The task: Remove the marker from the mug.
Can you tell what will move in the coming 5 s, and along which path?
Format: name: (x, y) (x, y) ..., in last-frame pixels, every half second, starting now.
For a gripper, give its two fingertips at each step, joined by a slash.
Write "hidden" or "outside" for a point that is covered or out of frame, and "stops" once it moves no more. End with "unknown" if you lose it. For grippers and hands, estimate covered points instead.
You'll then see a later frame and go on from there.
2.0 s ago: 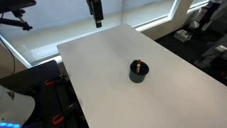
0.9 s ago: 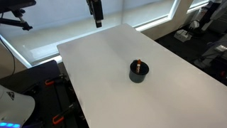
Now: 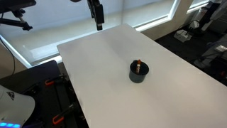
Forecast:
gripper: (100, 29)/(94, 18) (107, 35)/(102, 23) (120, 40)/(116, 29) (120, 41)/(116, 29) (124, 47)/(120, 37) (129, 49)/(126, 40) (130, 51)/(127, 42) (137, 59)/(135, 50) (139, 62)/(136, 52) (139, 65)/(137, 55) (142, 66)/(140, 56)

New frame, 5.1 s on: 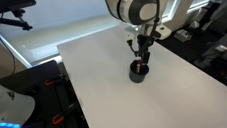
orange-capped marker: (138, 68) (138, 68) (138, 68) (138, 68) (139, 68) (142, 64) (150, 57) (157, 50) (164, 54) (172, 64) (168, 74)
gripper: (142, 66)/(140, 57) (142, 66)/(140, 57) (141, 66)/(139, 56) (140, 65)/(139, 59) (141, 64)/(140, 61) (141, 64)/(140, 61) (147, 55)/(146, 52) (159, 43)/(158, 40) (169, 43)/(168, 41) (181, 57)/(180, 54) (174, 70)/(173, 67)

